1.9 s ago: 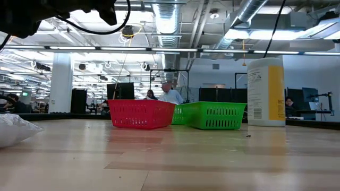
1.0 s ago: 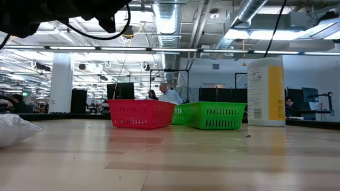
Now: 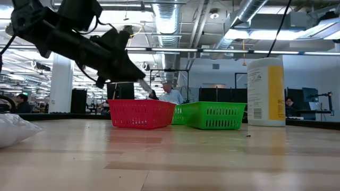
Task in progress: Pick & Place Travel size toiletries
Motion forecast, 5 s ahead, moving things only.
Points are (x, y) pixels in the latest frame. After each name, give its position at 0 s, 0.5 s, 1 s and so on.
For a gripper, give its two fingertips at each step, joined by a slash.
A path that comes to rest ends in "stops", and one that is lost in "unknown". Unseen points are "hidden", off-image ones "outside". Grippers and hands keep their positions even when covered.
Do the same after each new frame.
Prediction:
clear vanity pack bag: (7, 130) (7, 130) (7, 130) (7, 130) (7, 130) (7, 130) (7, 130) (7, 130) (4, 131) (2, 131) (31, 88)
robot's left gripper: (143, 78)/(144, 77) (143, 82)/(144, 81) (141, 84)/(146, 78) (141, 81)/(142, 70) (68, 49)/(55, 28) (7, 58)/outside (26, 109)/(18, 99) (21, 125)/(14, 118) (13, 139)/(5, 133) outside (43, 46)/(43, 46)

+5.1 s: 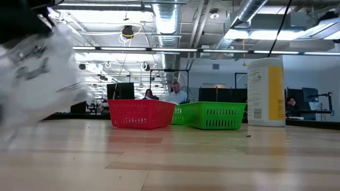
clear vanity pack bag: (36, 81) (97, 16) (109, 17) (118, 23) (124, 22) (131, 25) (149, 44) (162, 70) (175, 83) (180, 92) (182, 99)
robot's left gripper: (49, 36)/(49, 36) outside outside outside outside outside (118, 9)/outside (113, 22)/(111, 11) (114, 23)/(113, 13) stops
robot's right gripper: outside outside outside outside (119, 3)/(122, 8) outside (144, 35)/(144, 35) (156, 63)/(156, 63) (172, 75)/(172, 75) (182, 87)/(182, 87) (178, 90)/(179, 90)

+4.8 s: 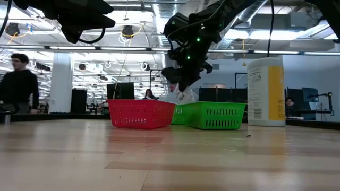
clear vanity pack bag: (183, 98) (180, 100) (177, 101) stops
robot's left gripper: (114, 24)/(113, 13) (114, 23)/(113, 13) (112, 24)/(110, 13) (3, 7)/outside outside outside outside outside outside outside outside
robot's right gripper: (180, 90)/(180, 90) (173, 93)/(178, 92) (162, 87)/(172, 85) (150, 76)/(157, 75) (145, 64)/(152, 67) (148, 66)/(154, 67) (150, 73)/(155, 72) (148, 71)/(153, 71) (149, 72)/(154, 72) stops

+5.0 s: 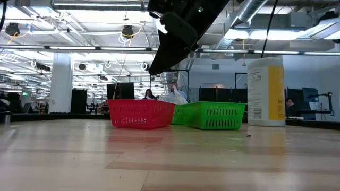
clear vanity pack bag: hidden hidden hidden (29, 40) (78, 48) (115, 54) (118, 54) (120, 55) (129, 57) (169, 62) (190, 73)
robot's left gripper: outside outside outside outside (85, 52)/(85, 52) (111, 58)/(111, 58) (111, 57)/(111, 57) (112, 59)/(112, 58) (110, 57)/(113, 55) (109, 56)/(111, 53) (109, 55)/(111, 51)
robot's right gripper: (150, 74)/(155, 73) (150, 74)/(156, 73) (150, 74)/(156, 74) (150, 74)/(155, 74) (133, 58)/(142, 63) (126, 51)/(137, 60) (127, 54)/(137, 62) (131, 59)/(131, 59) (138, 62)/(138, 62) (173, 61)/(173, 61) (197, 72)/(197, 72)

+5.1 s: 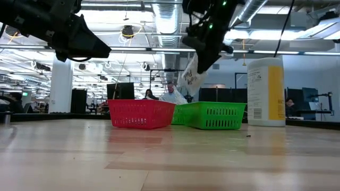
clear vanity pack bag: (192, 75) (192, 96) (191, 99) (186, 96) stops
robot's left gripper: (109, 55)/(111, 51) (109, 55)/(111, 51) (109, 54)/(111, 51) (109, 54)/(111, 51) (109, 54)/(111, 51) (109, 54)/(111, 51) (105, 48)/(107, 46) (94, 43)/(94, 40) (97, 33)/(95, 29) (106, 47)/(104, 43) (107, 48)/(104, 44)
robot's right gripper: (199, 74)/(199, 74) (198, 93)/(198, 93) (194, 104)/(194, 104) (184, 99)/(187, 98) (182, 98)/(190, 97) (171, 72)/(180, 73) (190, 33)/(194, 39) (225, 36)/(226, 43) (244, 53)/(244, 59) (257, 61)/(258, 67) (257, 60)/(258, 68)

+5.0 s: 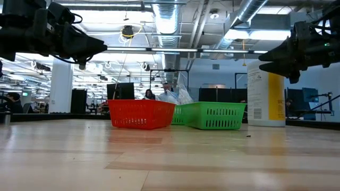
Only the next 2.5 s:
robot's left gripper: (107, 48)/(104, 44) (103, 31)/(100, 27) outside (89, 1)/outside (94, 9)/(91, 3) (98, 17)/(95, 12)

